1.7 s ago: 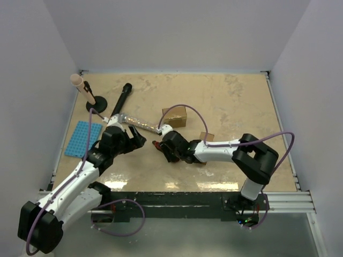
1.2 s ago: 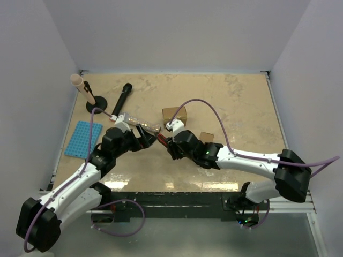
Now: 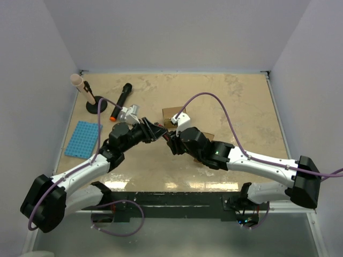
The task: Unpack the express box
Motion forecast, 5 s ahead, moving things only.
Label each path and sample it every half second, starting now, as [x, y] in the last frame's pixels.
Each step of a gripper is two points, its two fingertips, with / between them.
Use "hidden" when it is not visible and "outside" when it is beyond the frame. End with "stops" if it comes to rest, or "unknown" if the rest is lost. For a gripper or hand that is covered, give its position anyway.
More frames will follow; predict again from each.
red and black utility knife: [166, 135] [166, 135] [166, 134] [165, 134] [157, 126] [152, 124] [151, 124] [150, 124] stops
robot's left gripper: [163, 130]/[167, 129] [166, 130]/[168, 130] [167, 132]/[169, 131] [167, 132]/[168, 132] [156, 122]/[158, 122] [149, 117]/[150, 118] [149, 117]/[150, 117] [148, 118]/[149, 118] [149, 119]/[150, 119] stops
robot's right gripper: [169, 142]/[175, 138] [169, 143]/[175, 139] [168, 143]/[175, 139] [166, 145]/[176, 138] [162, 137]/[179, 130] [169, 128]/[184, 126] [166, 130]/[180, 128] [167, 131]/[181, 130] [167, 130]/[180, 129] [165, 129]/[178, 129] [163, 130]/[176, 130]

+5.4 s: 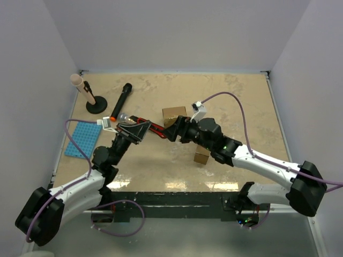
red and black utility knife: [148, 127] [148, 127] [148, 127] [150, 127] [153, 127] [156, 127] [157, 128] [153, 123] [153, 121] [155, 121] [161, 120]
robot's left gripper: [150, 121]/[151, 122] [150, 122]/[151, 122] [150, 121]/[151, 122] [151, 123]/[151, 123] [154, 117]/[155, 118] [161, 122]/[162, 123] [159, 123]/[159, 123] [156, 120]/[156, 120] [156, 118]/[156, 118] [157, 118]/[157, 119] [151, 117]/[156, 123]
robot's right gripper: [162, 131]/[174, 130] [162, 131]/[174, 131] [161, 131]/[173, 130] [162, 133]/[175, 131] [170, 136]/[183, 130] [164, 132]/[176, 123] [164, 132]/[172, 124] [161, 130]/[169, 123] [159, 131]/[166, 127] [160, 133]/[161, 132] [168, 126]/[170, 124]

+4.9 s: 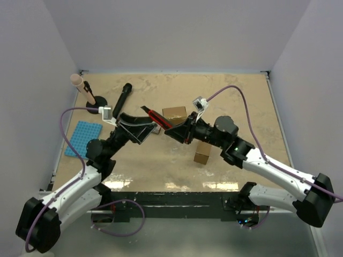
red and black utility knife: [159, 119] [169, 121] [170, 124] [171, 128] [170, 129] [170, 129] [169, 127] [171, 124] [173, 120] [174, 119] [177, 121]
robot's left gripper: [154, 117]/[156, 123] [131, 105]/[146, 105] [168, 105]/[172, 118] [172, 118]/[172, 130] [170, 127]/[169, 136] [170, 133]/[169, 135] [171, 130]/[171, 132] [171, 126]/[171, 129] [174, 127]/[173, 129] stops
robot's right gripper: [166, 130]/[168, 129] [175, 129]/[178, 127] [178, 131]/[180, 128] [174, 138]/[176, 134] [173, 134]/[175, 130] [174, 135]/[175, 131] [167, 132]/[174, 118] [170, 127]/[177, 116] [164, 118]/[168, 112] [165, 119]/[170, 113] [168, 121]/[171, 118]

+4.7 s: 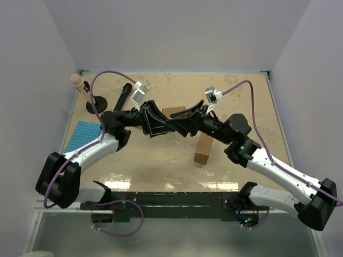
red and black utility knife: [175, 119] [178, 121] [189, 122] [210, 120] [219, 125] [211, 129] [207, 132] [210, 130] [212, 128] [200, 128] [193, 128]
robot's left gripper: [176, 126]/[175, 128] [176, 127]/[175, 129] [176, 118]/[173, 130] [153, 104]/[164, 106] [162, 131]/[173, 133] [172, 143]/[182, 145] [173, 147]/[184, 150] [170, 136]/[183, 140] [166, 127]/[180, 130] [150, 128]/[164, 129] [151, 128]/[165, 130]
robot's right gripper: [167, 120]/[170, 115] [168, 121]/[170, 118] [177, 120]/[180, 118] [212, 107]/[217, 108] [226, 120]/[230, 121] [218, 127]/[222, 128] [210, 124]/[214, 125] [206, 122]/[210, 122] [208, 117]/[213, 118] [193, 118]/[198, 118] [192, 121]/[196, 120]

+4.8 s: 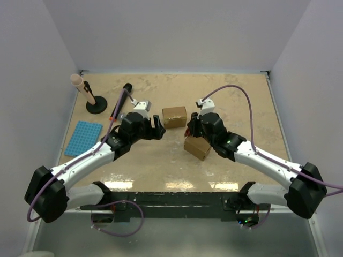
red and black utility knife: [191, 128] [197, 128] [197, 128] [207, 125] [217, 121] [208, 138] [209, 149] [206, 149] [205, 146] [206, 141] [197, 156]
long brown cardboard box: [197, 147] [198, 147] [197, 147] [197, 149] [196, 151] [196, 152] [195, 155] [190, 155] [186, 157] [184, 159] [183, 159]
robot's left gripper: [151, 128]/[165, 130] [152, 127]/[166, 128] [150, 129]/[164, 131] [150, 130]/[164, 131] [153, 130]/[166, 131] [165, 124]/[177, 126] [173, 128]/[185, 131] [179, 137]/[189, 141] [168, 143]/[179, 146] [152, 136]/[164, 136] [156, 138]/[168, 139]
robot's right gripper: [189, 124]/[193, 123] [200, 111]/[205, 111] [194, 123]/[199, 123] [194, 129]/[198, 128] [217, 111]/[221, 112] [211, 134]/[216, 134] [209, 145]/[214, 145] [204, 144]/[209, 144] [190, 136]/[195, 136] [205, 131]/[210, 131] [196, 153]/[200, 153]

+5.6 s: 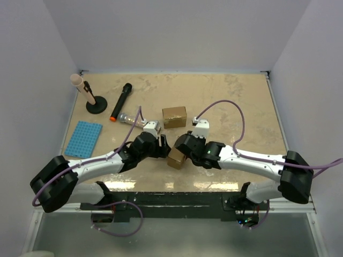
red and black utility knife: [190, 155] [191, 146] [196, 142] [201, 139] [205, 138] [207, 138] [207, 138] [206, 138] [200, 140] [194, 143] [193, 144]
long brown cardboard box: [180, 153] [181, 149] [182, 149] [183, 149] [183, 149] [182, 149] [182, 149] [178, 150] [170, 150] [167, 151] [166, 152]
robot's left gripper: [159, 147]/[170, 149] [165, 148]/[175, 150] [152, 144]/[167, 145] [163, 130]/[179, 127] [166, 136]/[184, 131] [170, 138]/[188, 134] [172, 142]/[190, 138] [171, 141]/[185, 140] [161, 141]/[177, 146] [160, 138]/[175, 144] [159, 141]/[172, 147]
robot's right gripper: [188, 144]/[192, 144] [190, 135]/[194, 135] [196, 134]/[201, 134] [203, 126]/[207, 127] [205, 128]/[209, 128] [206, 130]/[211, 130] [206, 131]/[211, 132] [205, 131]/[209, 132] [196, 133]/[200, 132] [189, 137]/[193, 135] [184, 142]/[187, 140]

